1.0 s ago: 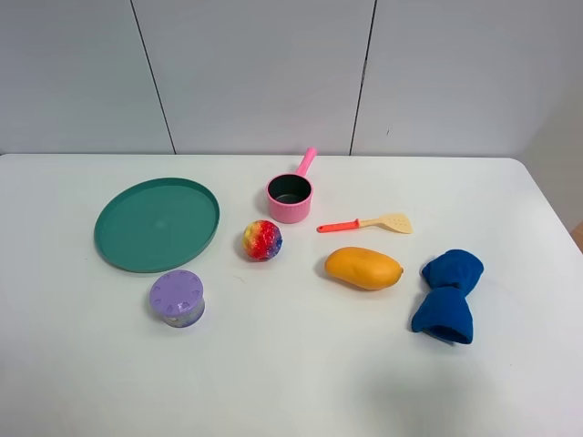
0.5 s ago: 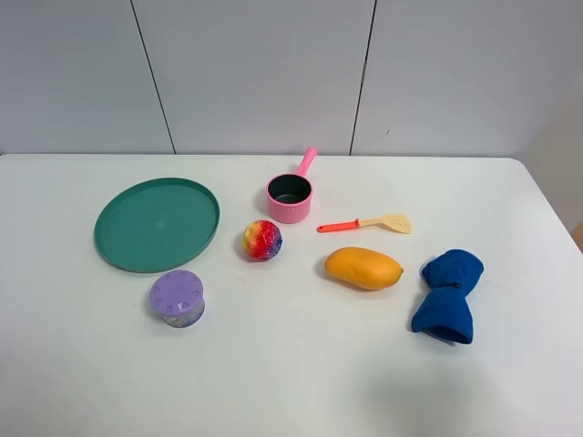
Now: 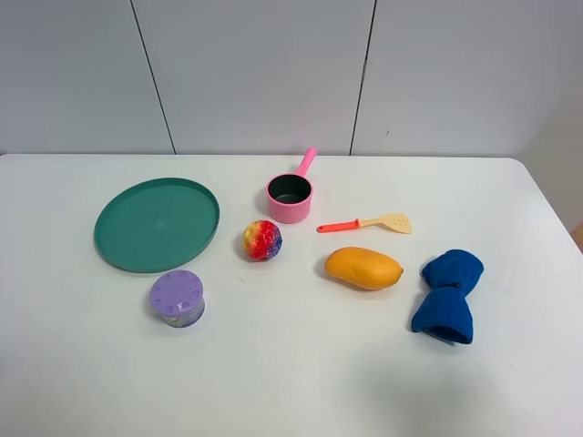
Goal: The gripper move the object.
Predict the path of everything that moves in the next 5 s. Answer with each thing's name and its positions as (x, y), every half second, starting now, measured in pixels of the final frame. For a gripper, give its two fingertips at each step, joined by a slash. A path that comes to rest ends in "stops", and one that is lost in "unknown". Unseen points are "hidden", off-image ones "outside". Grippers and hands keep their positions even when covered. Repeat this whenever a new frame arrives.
rolled blue towel: (448, 297) (448, 297) (448, 297) (448, 297) (448, 297) (450, 300) (453, 304) (473, 235) (357, 148) (219, 108) (173, 154)
black robot gripper: outside outside (470, 226)/(556, 253) (445, 246)/(522, 273) (433, 268)/(504, 289) (434, 282)/(487, 297) (443, 290)/(470, 298) (457, 212)/(466, 220) (338, 130)/(345, 139) (198, 101)/(204, 110) (155, 148)/(161, 157)

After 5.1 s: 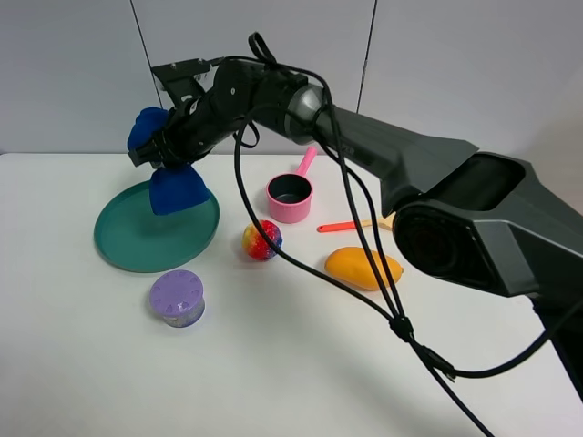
rolled blue towel: (168, 164) (142, 203) (145, 207) (144, 211) (141, 215) stops
black robot gripper: (150, 157)/(156, 167) (129, 200)/(130, 212) (130, 204)/(133, 217) outside outside outside outside outside outside outside outside

